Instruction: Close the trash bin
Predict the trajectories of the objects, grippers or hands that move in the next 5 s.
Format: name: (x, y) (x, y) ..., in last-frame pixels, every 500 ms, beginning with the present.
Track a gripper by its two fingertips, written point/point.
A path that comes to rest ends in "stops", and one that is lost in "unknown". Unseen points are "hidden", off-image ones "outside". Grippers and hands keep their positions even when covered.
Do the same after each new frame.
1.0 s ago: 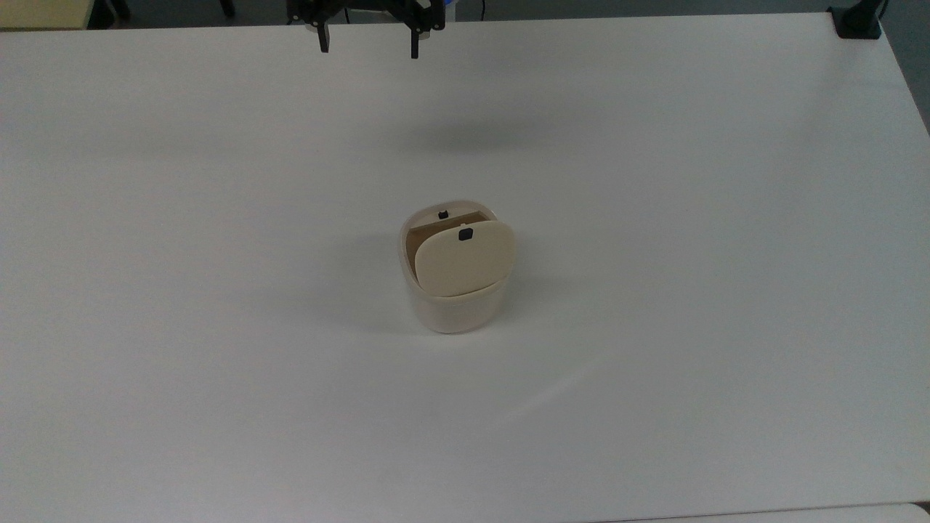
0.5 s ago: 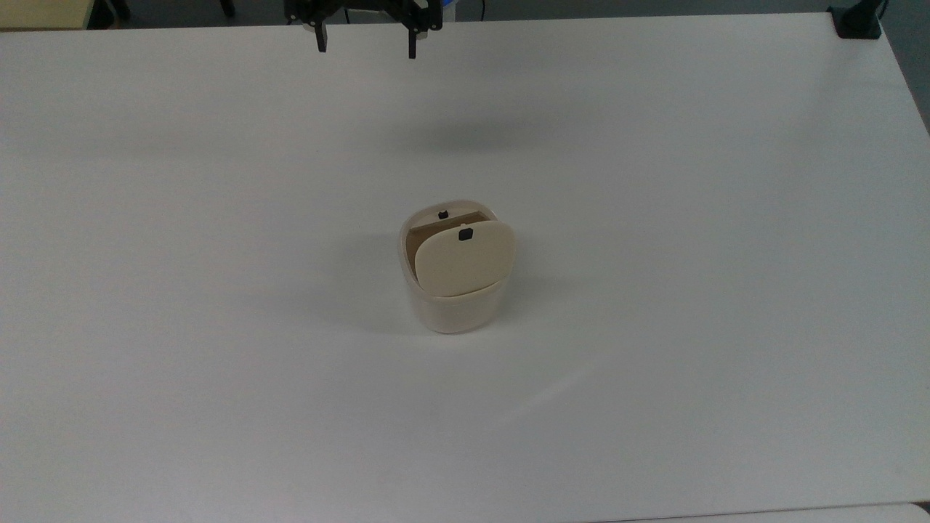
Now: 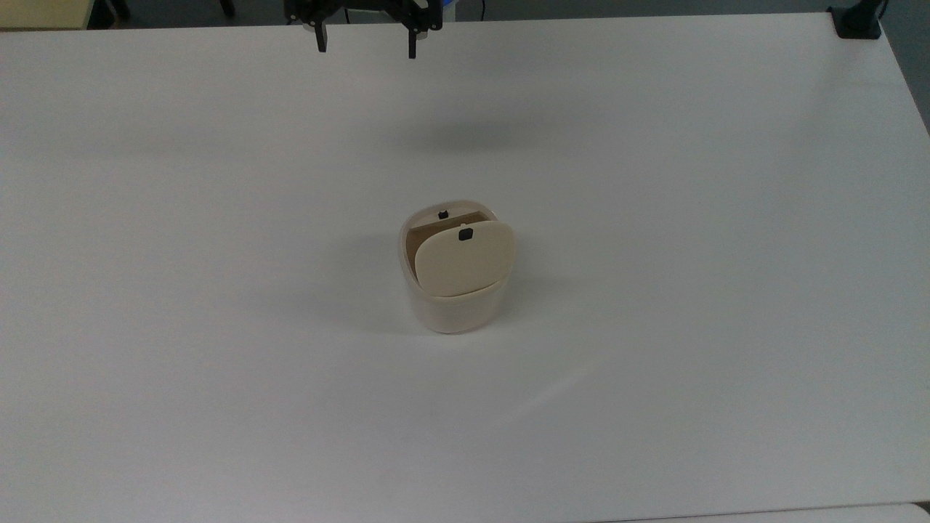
black robot gripper: (323, 51)/(411, 57) (339, 57)/(395, 60) (368, 70)/(375, 70) (384, 96)/(391, 96) (428, 159)/(436, 159) (464, 230)/(472, 230) (470, 253)/(478, 253) (458, 231)/(465, 231) (452, 231)/(460, 231) (452, 235)/(458, 235) (445, 225)/(452, 224)

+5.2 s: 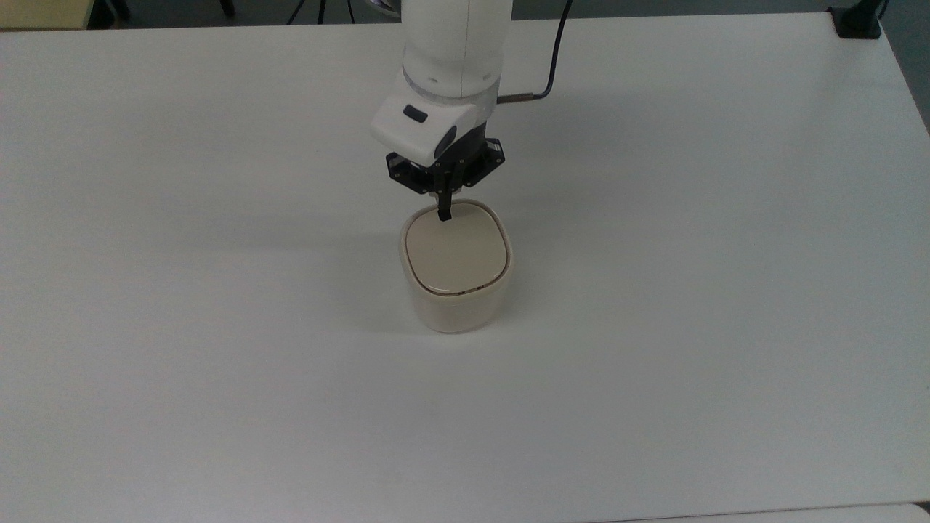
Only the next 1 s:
black robot gripper: (442, 219)/(449, 218) (384, 126)/(391, 126) (359, 65)/(371, 66)

